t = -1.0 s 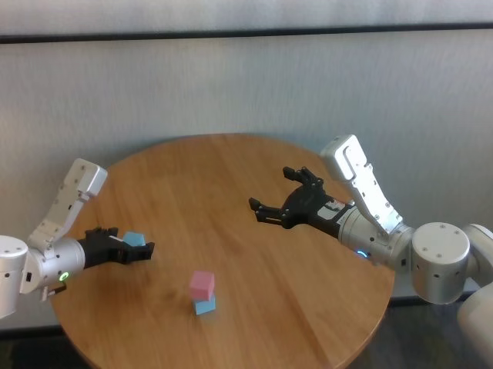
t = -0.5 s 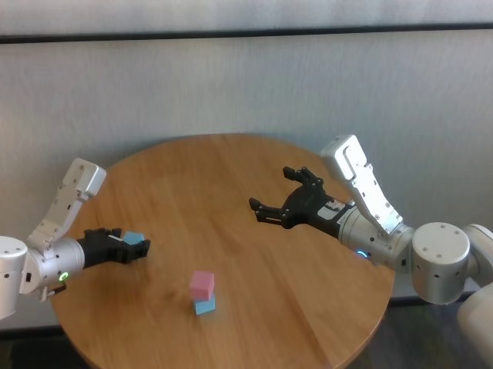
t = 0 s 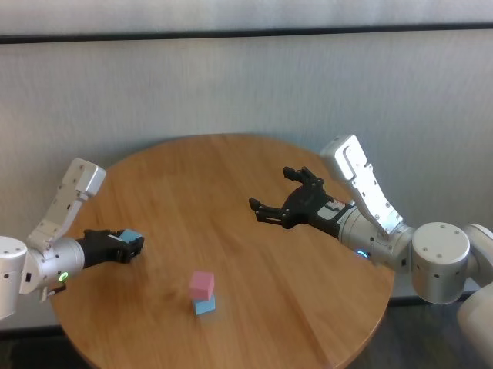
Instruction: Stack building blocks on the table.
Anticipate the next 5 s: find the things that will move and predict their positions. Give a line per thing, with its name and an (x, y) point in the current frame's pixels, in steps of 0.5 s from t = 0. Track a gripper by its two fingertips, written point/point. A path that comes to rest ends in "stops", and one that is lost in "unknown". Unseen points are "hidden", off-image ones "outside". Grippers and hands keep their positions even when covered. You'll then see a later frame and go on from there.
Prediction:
light blue cube: (130, 241) (128, 235) (145, 241) (161, 246) (173, 256) (184, 263) (193, 268) (197, 271) (196, 271) (199, 271) (203, 274)
robot's left gripper: (126, 229)/(143, 236) (130, 225)/(144, 232) (146, 223)/(158, 233) (165, 228)/(175, 241) (183, 240)/(191, 254) (194, 246)/(201, 261) (204, 252)/(211, 267) (208, 256)/(214, 272) (208, 256)/(214, 272) (211, 256)/(217, 272) (214, 257)/(220, 273)

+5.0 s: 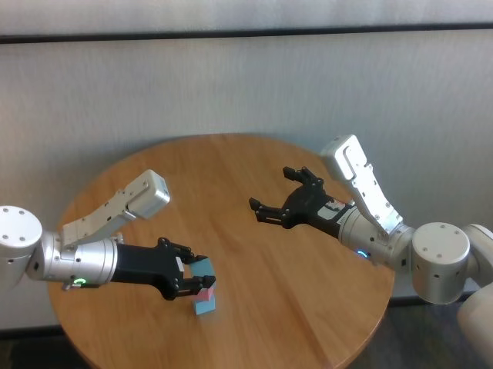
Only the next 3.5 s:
robot's left gripper: (214, 257)/(220, 273) (213, 253)/(221, 277) (212, 246)/(225, 282) (206, 227)/(223, 265) (178, 201)/(202, 233) (153, 195)/(183, 223) (140, 190)/(172, 217) (137, 189)/(170, 216)

